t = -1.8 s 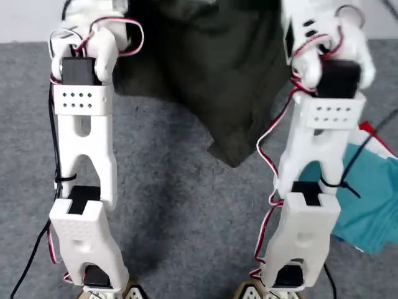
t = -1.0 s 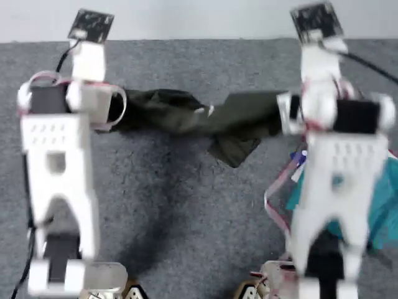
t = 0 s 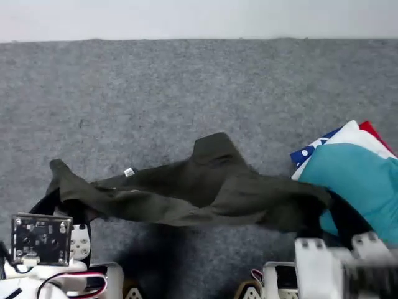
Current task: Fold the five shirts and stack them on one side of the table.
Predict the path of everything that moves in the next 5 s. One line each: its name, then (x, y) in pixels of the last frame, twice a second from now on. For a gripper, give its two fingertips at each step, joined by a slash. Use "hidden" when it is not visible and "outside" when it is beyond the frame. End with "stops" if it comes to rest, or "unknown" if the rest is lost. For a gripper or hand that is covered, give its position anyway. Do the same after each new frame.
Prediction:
dark olive T-shirt: (194, 188) (187, 153) (177, 77) (180, 73) (182, 103) (175, 157) (171, 162) (168, 159) (166, 147) stops
left gripper: (61, 190)/(67, 191) (76, 130)/(82, 130) (63, 26)/(69, 26) (70, 40)/(75, 40) (72, 86)/(77, 86) (67, 169)/(72, 171) (69, 178)/(74, 179) (76, 160)/(81, 162) (90, 125)/(94, 127) (79, 127)/(90, 123) (60, 160)/(83, 148)
right gripper: (318, 193)/(328, 190) (296, 97)/(302, 95) outside (283, 11)/(289, 10) (280, 57)/(286, 56) (274, 171)/(279, 169) (262, 167)/(267, 165) (249, 142)/(254, 141) (237, 108)/(243, 106) (238, 104)/(250, 100) (245, 132)/(265, 126)

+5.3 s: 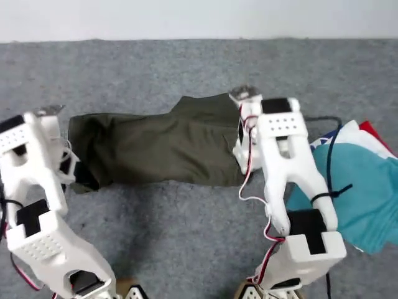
dark olive T-shirt: (164, 145) (164, 145) (164, 145) (165, 144) (173, 156) (167, 184) (166, 188) (163, 188) (162, 189) stops
left gripper: (71, 201)/(98, 188) (77, 202)/(101, 187) (85, 200)/(106, 186) (92, 177)/(96, 174) (84, 174)/(88, 172) (69, 206)/(73, 203) (79, 214)/(83, 211) (66, 206)/(73, 201) (55, 227)/(75, 215) (46, 226)/(69, 210) (38, 220)/(61, 201)
right gripper: (242, 176)/(267, 168) (226, 186)/(251, 175) (224, 191)/(240, 181) (225, 190)/(229, 188) (258, 190)/(263, 188) (262, 219)/(270, 216) (259, 223)/(277, 217) (247, 229)/(268, 219) (246, 235)/(263, 223) (244, 231)/(256, 222) (241, 224)/(249, 219)

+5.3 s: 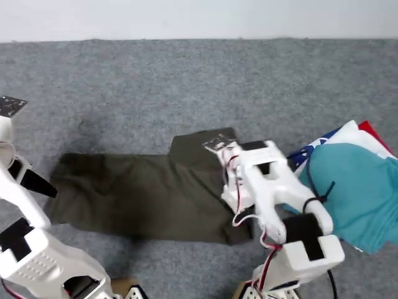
dark olive T-shirt: (159, 191) (189, 192) (204, 194) (203, 194) (203, 195) (203, 195) (203, 195) (202, 195) (200, 198) (199, 202) (199, 202)
left gripper: (33, 216)/(57, 195) (63, 217)/(91, 201) (104, 181)/(145, 175) (96, 182)/(137, 174) (88, 184)/(130, 173) (86, 184)/(128, 173) (86, 184)/(128, 173) (86, 184)/(128, 173) (86, 185)/(128, 174) (87, 186)/(128, 176) (72, 190)/(112, 175)
right gripper: (239, 220)/(244, 217) (279, 210)/(284, 210) (296, 209)/(301, 210) (280, 180)/(294, 191) (264, 150)/(286, 172) (255, 143)/(274, 165) (247, 141)/(260, 161) (243, 145)/(250, 156) (239, 168)/(242, 171) (231, 206)/(237, 212) (242, 186)/(259, 194)

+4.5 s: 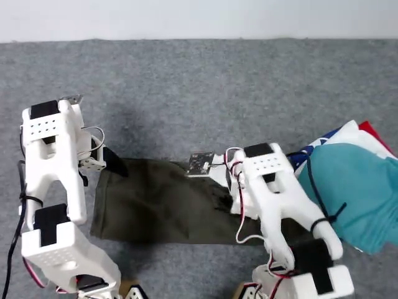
dark olive T-shirt: (199, 202) (199, 202) (199, 202) (199, 203) (208, 201) (227, 198) (240, 197) stops
left gripper: (87, 186)/(128, 176) (72, 190)/(112, 175) (76, 207)/(116, 195) (95, 207)/(110, 201) (127, 190)/(132, 189) (198, 178)/(202, 179) (261, 187)/(264, 189) (269, 196)/(273, 202) (251, 189)/(258, 202) (254, 207)/(262, 221) (264, 201)/(272, 214)
right gripper: (231, 206)/(237, 212) (242, 186)/(259, 194) (244, 187)/(261, 195) (244, 187)/(261, 195) (256, 185)/(275, 191) (303, 187)/(324, 194) (346, 192)/(367, 202) (351, 195)/(372, 205) stops

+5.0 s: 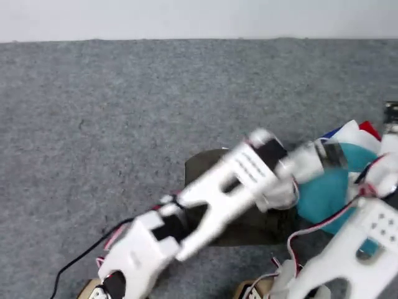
dark olive T-shirt: (241, 197) (241, 197) (241, 197) (241, 197) (239, 196) (257, 169) (321, 166) (361, 172) (371, 179) stops
left gripper: (264, 201)/(272, 214) (220, 130)/(229, 141) (215, 129)/(224, 139) (210, 127)/(218, 138) (210, 127)/(217, 138) (202, 127)/(210, 138) (200, 127)/(208, 138) (200, 127)/(208, 138) (186, 128)/(195, 137) (181, 128)/(190, 137) (173, 146)/(184, 158)
right gripper: (352, 196)/(372, 206) (283, 196)/(308, 199) (274, 200)/(299, 201) (265, 204)/(289, 204) (263, 201)/(273, 201) (282, 173)/(288, 173) (356, 170)/(362, 172) outside outside outside (361, 200)/(372, 208)

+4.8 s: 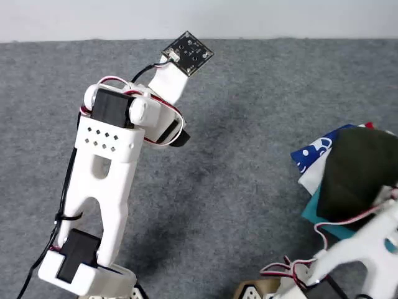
left gripper: (181, 128)/(190, 137) (162, 174)/(175, 188) (143, 221)/(160, 240) (143, 226)/(156, 240) (140, 199)/(147, 204) (114, 185)/(120, 187) (92, 199)/(97, 200) (83, 204)/(88, 205) stops
right gripper: (386, 192)/(397, 203) (323, 212)/(334, 216) (261, 232)/(271, 229) (258, 234)/(265, 231) (274, 219)/(280, 216) (279, 213)/(285, 211) (285, 212)/(290, 211) stops

